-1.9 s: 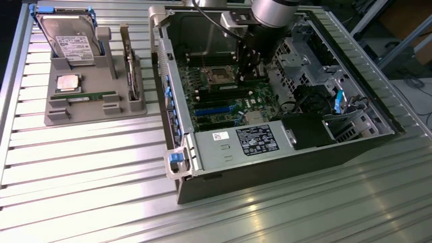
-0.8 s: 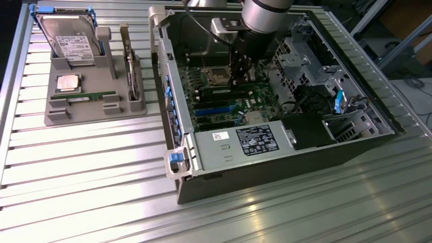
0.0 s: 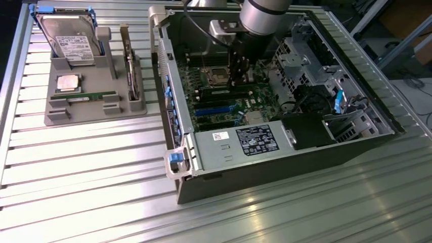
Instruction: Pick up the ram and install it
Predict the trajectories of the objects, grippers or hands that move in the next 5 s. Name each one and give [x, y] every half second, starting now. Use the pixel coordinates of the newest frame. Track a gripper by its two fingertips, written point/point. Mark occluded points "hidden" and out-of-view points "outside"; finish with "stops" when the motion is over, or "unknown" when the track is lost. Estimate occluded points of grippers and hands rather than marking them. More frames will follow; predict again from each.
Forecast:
gripper: [227, 130]/[227, 131] [227, 130]/[227, 131] [227, 131]/[227, 131] [227, 131]/[227, 132] [227, 131]/[227, 132] [227, 132]/[227, 132] [227, 132]/[227, 133] [227, 129]/[227, 132] [228, 125]/[228, 126] [236, 126]/[236, 126] [255, 126]/[255, 126]

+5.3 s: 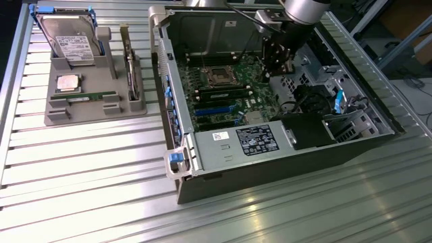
gripper: [263, 126]/[263, 127] [268, 121]/[268, 121] [269, 119]/[269, 120] [261, 121]/[261, 122] [252, 126]/[252, 126] [249, 131]/[249, 132] [248, 134]/[248, 134] [240, 129]/[240, 129] [220, 128]/[220, 129] [207, 129]/[207, 130] [206, 131]/[206, 131]

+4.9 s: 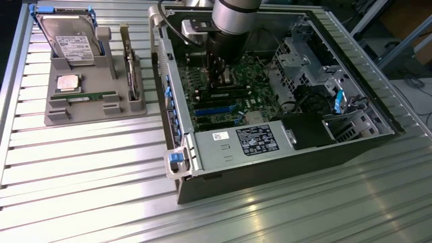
gripper: [206, 130]/[206, 131] [206, 131]/[206, 132] [215, 127]/[215, 127] [232, 127]/[232, 128] [247, 128]/[247, 128] [255, 124]/[255, 124] [268, 122]/[268, 123] [271, 118]/[271, 118] stops

